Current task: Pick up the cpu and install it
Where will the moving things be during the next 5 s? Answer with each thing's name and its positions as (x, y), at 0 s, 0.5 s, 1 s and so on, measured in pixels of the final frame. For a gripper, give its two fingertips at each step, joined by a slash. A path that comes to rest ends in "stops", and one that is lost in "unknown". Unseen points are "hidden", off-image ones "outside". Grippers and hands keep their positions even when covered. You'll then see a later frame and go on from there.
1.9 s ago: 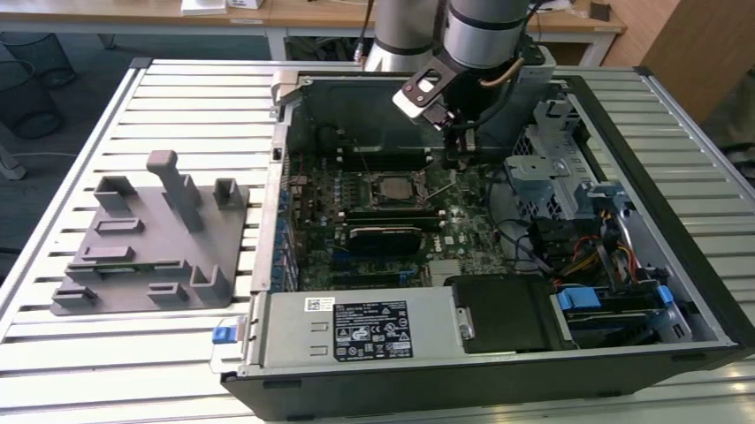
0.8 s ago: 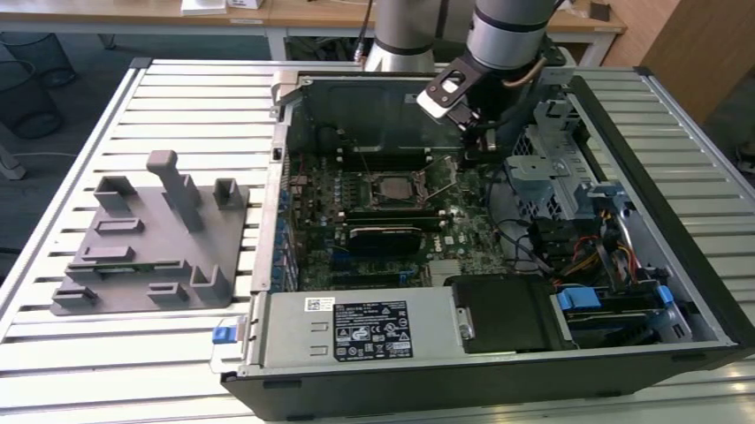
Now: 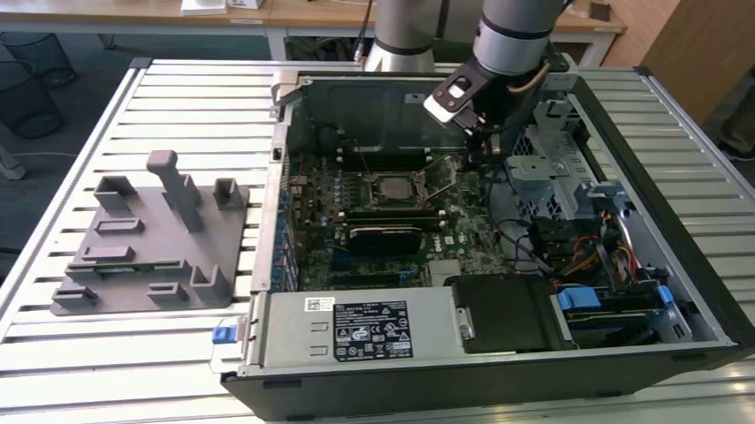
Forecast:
metal CPU socket retention lever: (441, 188) (441, 188) (440, 188) (439, 188) (437, 187) (435, 187) (433, 186) (431, 186) (428, 185) stops
gripper: (468, 174)/(467, 173) (467, 177)/(467, 177) (461, 178)/(461, 178) (457, 179)/(457, 179) (452, 180)/(452, 179) (448, 180)/(448, 180) (445, 180)/(445, 180) (441, 180)/(441, 179) (438, 178)/(438, 178) (434, 178)/(434, 177) (429, 178)/(429, 177)

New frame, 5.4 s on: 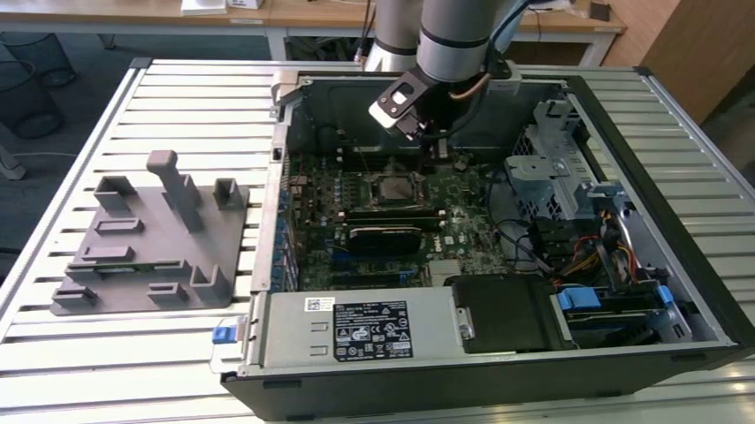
metal CPU socket retention lever: (420, 184) (417, 184) (415, 184) (411, 185) (408, 186) (407, 187) (404, 188) (402, 190) stops
gripper: (425, 178)/(425, 177) (421, 179)/(420, 178) (415, 180)/(415, 180) (408, 182)/(408, 181) (402, 183)/(402, 182) (399, 183)/(399, 183) (393, 185)/(393, 184) (388, 186)/(388, 186) (383, 187)/(383, 187) stops

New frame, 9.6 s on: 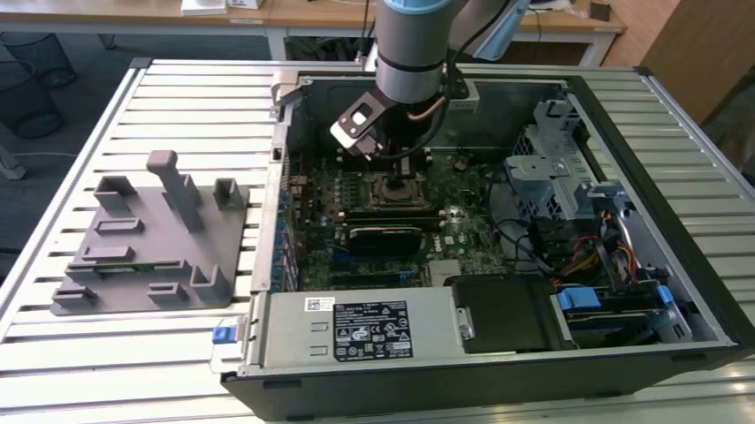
gripper: (393, 191)/(393, 191) (393, 191)/(393, 190) (393, 190)/(393, 190) (394, 189)/(394, 188) (394, 187)/(394, 187) (394, 184)/(394, 184) (395, 179)/(395, 179) (396, 171)/(396, 171) (397, 163)/(397, 163) stops

